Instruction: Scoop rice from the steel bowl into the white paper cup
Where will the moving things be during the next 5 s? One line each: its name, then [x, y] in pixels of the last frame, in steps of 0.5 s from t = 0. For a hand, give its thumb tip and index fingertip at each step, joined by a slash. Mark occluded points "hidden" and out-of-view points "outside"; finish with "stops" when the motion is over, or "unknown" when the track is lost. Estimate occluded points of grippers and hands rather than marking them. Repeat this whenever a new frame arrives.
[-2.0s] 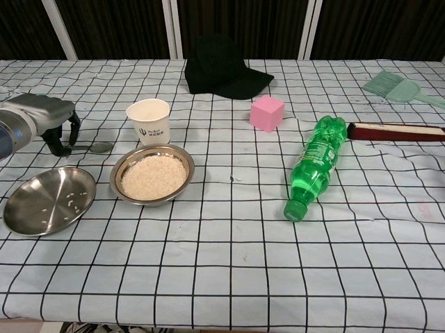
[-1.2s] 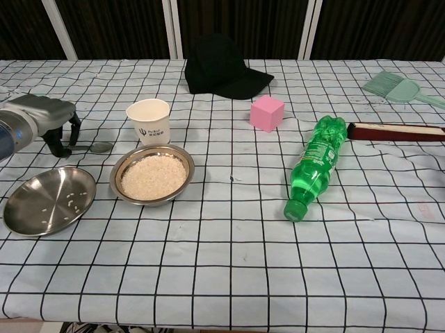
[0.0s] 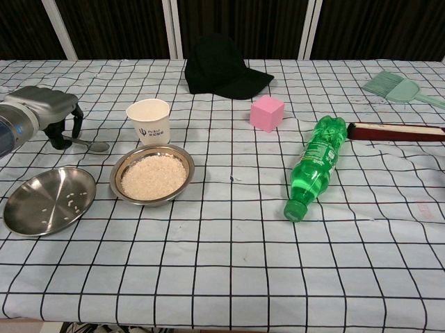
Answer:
clear plastic spoon: [87, 144] [93, 124] [115, 117] [142, 123] [153, 133] [152, 140] [149, 150] [149, 157] [145, 160] [141, 161] [140, 157]
five-fingered robot hand: [67, 144]/[74, 137] [74, 122]/[82, 115] [97, 108]/[106, 101] [131, 106]/[141, 99] [147, 114]/[157, 106] [152, 121]/[162, 114] [152, 133]/[163, 126] [151, 142]/[161, 135] [146, 144]/[156, 138] [136, 142]/[147, 136] [127, 138]/[139, 133]

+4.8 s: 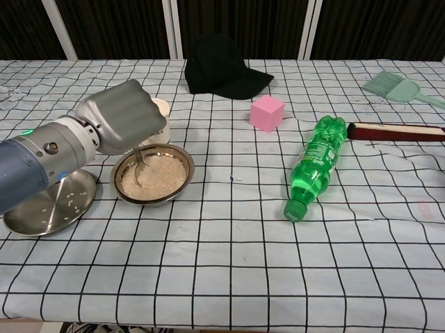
clear plastic spoon: [139, 159] [141, 155] [140, 146] [136, 136] [138, 114] [133, 85] [129, 83] [134, 88] [138, 92] [145, 91] [147, 90]
five-fingered robot hand: [128, 139]/[140, 133] [125, 137]/[137, 132] [122, 130]/[133, 124] [118, 123]/[128, 117] [118, 101]/[129, 95] [113, 74]/[122, 67] [109, 73]/[118, 66] [114, 74]/[122, 68] [123, 75]/[132, 69] [137, 73]/[147, 67] [143, 71]/[153, 65]

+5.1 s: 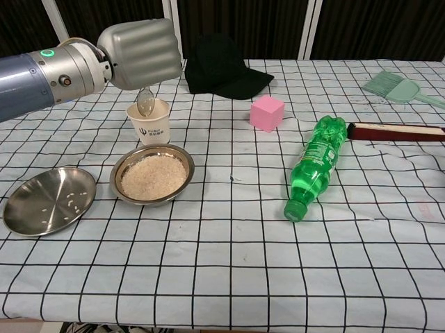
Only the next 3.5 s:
clear plastic spoon: [146, 89] [138, 83] [108, 88] [56, 137] [59, 178] [51, 197] stops
five-fingered robot hand: [143, 71]/[153, 65] [132, 64]/[143, 58] [92, 69]/[103, 64] [38, 123]/[50, 117] [44, 164]/[56, 159] [31, 181]/[44, 166] [8, 168]/[30, 142] outside

